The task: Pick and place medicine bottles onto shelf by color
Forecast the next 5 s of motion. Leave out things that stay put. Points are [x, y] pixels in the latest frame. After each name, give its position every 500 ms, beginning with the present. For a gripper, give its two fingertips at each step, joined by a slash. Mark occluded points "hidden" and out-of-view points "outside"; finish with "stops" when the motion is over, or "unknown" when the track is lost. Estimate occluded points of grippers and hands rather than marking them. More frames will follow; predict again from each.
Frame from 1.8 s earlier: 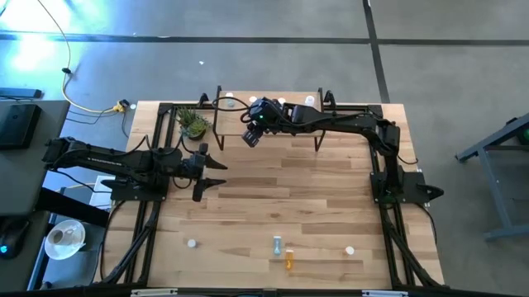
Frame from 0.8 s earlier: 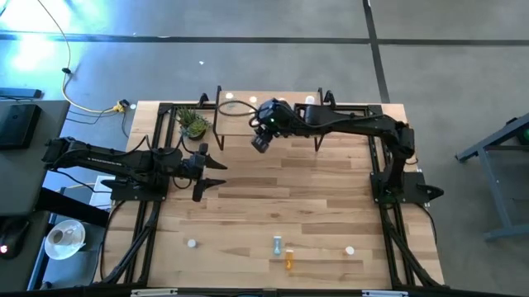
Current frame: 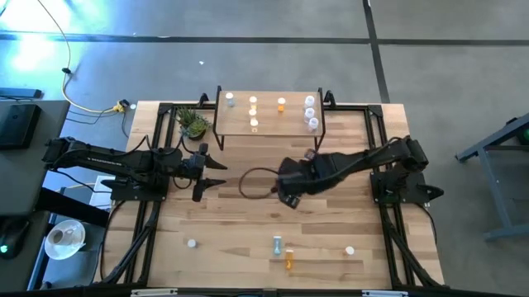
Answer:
robot's right gripper: [289, 181]/[294, 172] [312, 187]/[318, 179] [333, 203]/[339, 196] [355, 227]/[362, 220] [366, 240]/[373, 233] [368, 235]/[376, 229] [361, 244]/[371, 236] [347, 249]/[359, 243] [345, 252]/[357, 247] [343, 252]/[356, 247] [346, 250]/[353, 248]

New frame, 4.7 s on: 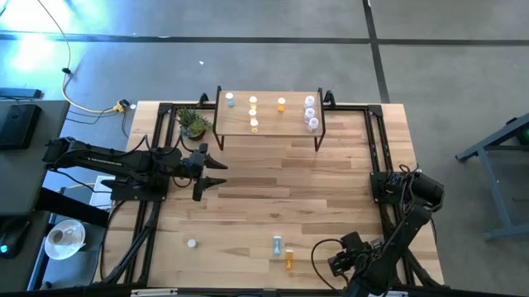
robot's right gripper: [344, 251]/[355, 247] [346, 250]/[351, 248] [320, 243]/[325, 240] [288, 210]/[292, 205] [274, 146]/[278, 142] [283, 102]/[288, 99] [283, 93]/[288, 91] [282, 109]/[286, 106] [279, 117]/[283, 113] stops

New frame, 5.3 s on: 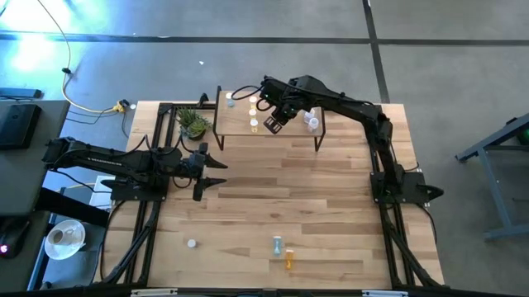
robot's left gripper: [228, 168]/[227, 180] [227, 170]/[227, 181] [227, 170]/[227, 181] [227, 170]/[227, 181] [227, 170]/[227, 181] [227, 170]/[227, 181] [227, 170]/[227, 181] [227, 170]/[227, 181] [226, 177]/[224, 188] [222, 194]/[217, 206] [212, 215]/[205, 225]
robot's right gripper: [280, 117]/[284, 113] [280, 117]/[284, 113] [280, 116]/[284, 113] [279, 117]/[285, 111] [279, 116]/[286, 110] [279, 117]/[285, 111] [278, 119]/[284, 113] [277, 113]/[284, 107] [283, 133]/[289, 125] [279, 160]/[283, 150] [278, 174]/[282, 164]

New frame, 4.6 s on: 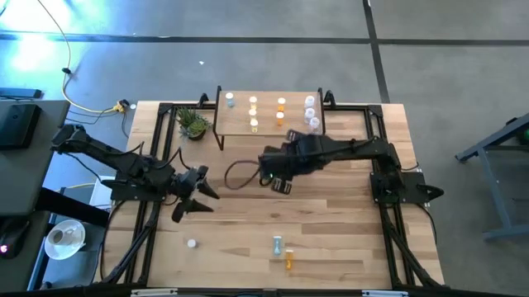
robot's left gripper: [220, 199]/[215, 210] [209, 216]/[202, 227] [202, 201]/[196, 214] [196, 199]/[190, 213] [191, 192]/[188, 206] [185, 213]/[181, 227] [185, 229]/[181, 243] [190, 234]/[187, 248] [194, 237]/[191, 250] stops
robot's right gripper: [279, 165]/[282, 155] [278, 177]/[282, 167] [287, 182]/[290, 173] [300, 182]/[305, 174] [311, 163]/[319, 156] [310, 164]/[318, 158] stops

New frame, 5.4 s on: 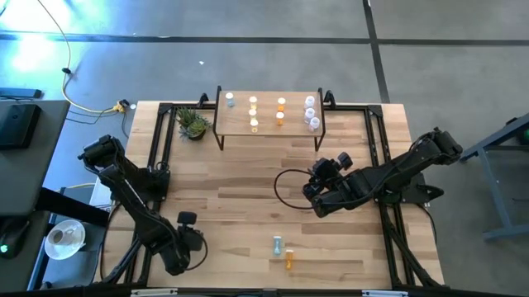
robot's left gripper: [195, 241]/[194, 247] [203, 235]/[201, 242] [223, 211]/[221, 217] [228, 168]/[228, 175] [230, 115]/[232, 121] [225, 102]/[228, 106] [224, 106]/[228, 111] [226, 112]/[229, 116] stops

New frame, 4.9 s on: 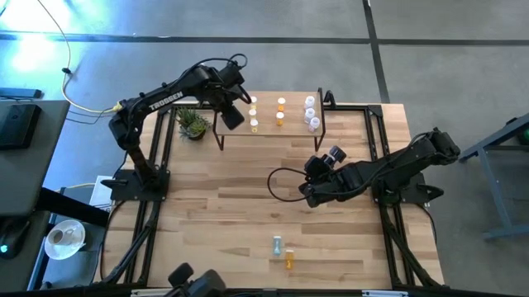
robot's left gripper: [228, 112]/[231, 116] [227, 111]/[231, 116] [227, 110]/[231, 116] [227, 110]/[231, 117] [224, 106]/[229, 112] [221, 98]/[225, 106] [234, 124]/[236, 132] [246, 150]/[248, 158] [249, 159]/[249, 168] stops
robot's right gripper: [306, 166]/[312, 159] [306, 166]/[312, 159] [306, 166]/[312, 159] [306, 166]/[312, 159] [306, 166]/[312, 159] [306, 174]/[312, 166] [304, 184]/[310, 177] [302, 195]/[308, 190] [303, 159]/[312, 155] [314, 129]/[323, 126] [326, 118]/[335, 116]

